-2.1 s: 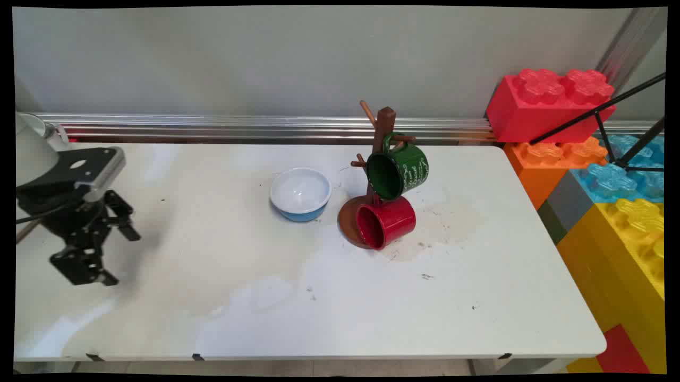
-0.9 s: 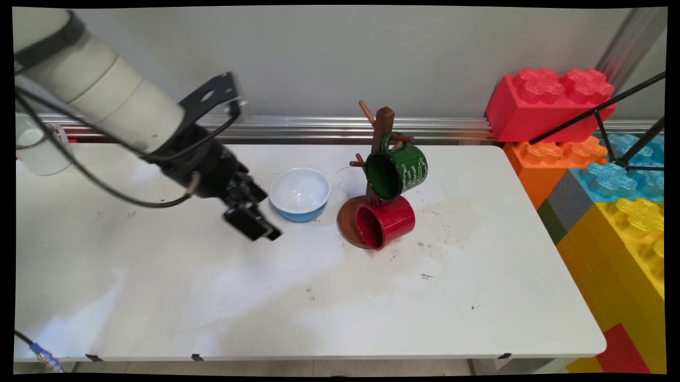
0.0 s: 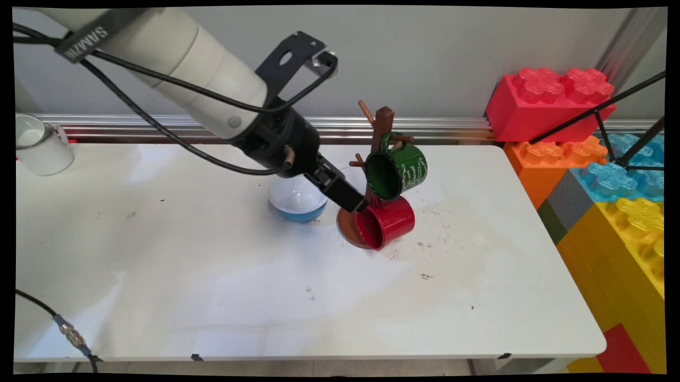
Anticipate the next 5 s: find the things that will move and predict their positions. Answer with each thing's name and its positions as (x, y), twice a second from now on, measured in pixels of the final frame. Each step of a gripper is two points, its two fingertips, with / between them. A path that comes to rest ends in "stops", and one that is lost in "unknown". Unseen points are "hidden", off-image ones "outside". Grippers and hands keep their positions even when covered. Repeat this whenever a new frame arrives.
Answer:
black two-finger gripper: (363, 208)/(340, 179) (390, 213)/(366, 181) (403, 215)/(379, 183) (413, 213)/(388, 180) (423, 210)/(397, 178) (430, 209)/(403, 176) (432, 208)/(406, 175) (423, 200)/(406, 179) (412, 190)/(407, 183) stops

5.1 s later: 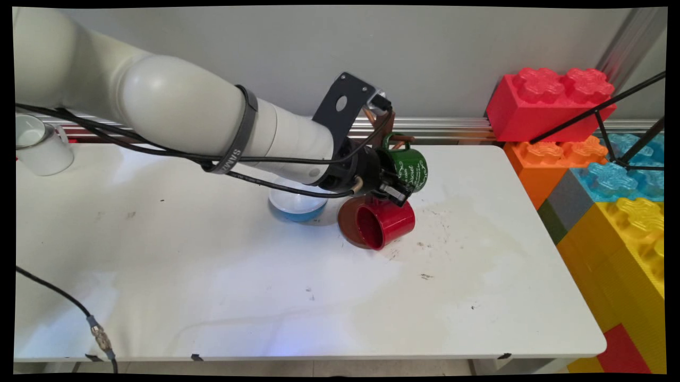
green mug with white lettering: (398, 169) (405, 168) (414, 167) (427, 168) (430, 175) (417, 186) (404, 197) (352, 212) (294, 228) (265, 231) (262, 237)
black two-finger gripper: (408, 193)/(405, 188) (417, 191)/(413, 185) (427, 189)/(424, 183) (439, 190)/(436, 185) (441, 199)/(438, 194) (427, 211)/(425, 205) (412, 222)/(411, 216) (350, 239)/(351, 232) (286, 253)/(287, 247) (258, 256)/(259, 249) (253, 260)/(255, 253)

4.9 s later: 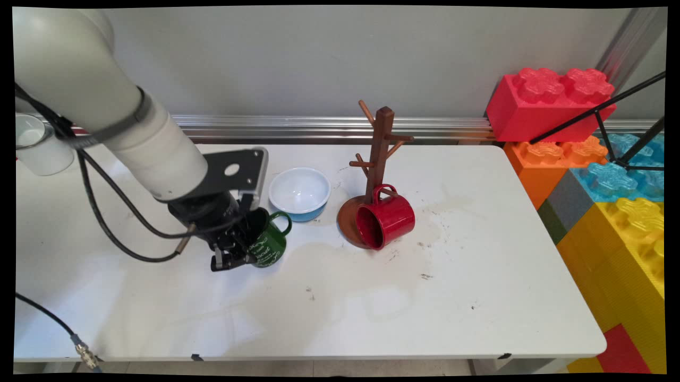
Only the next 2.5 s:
green mug with white lettering: (261, 236) (264, 240) (272, 238) (274, 237) (274, 241) (274, 244)
black two-finger gripper: (253, 259)/(255, 253) (254, 261)/(257, 254) (262, 258)/(265, 251) (264, 257)/(267, 251) (265, 267)/(274, 241) (265, 275)/(278, 233)

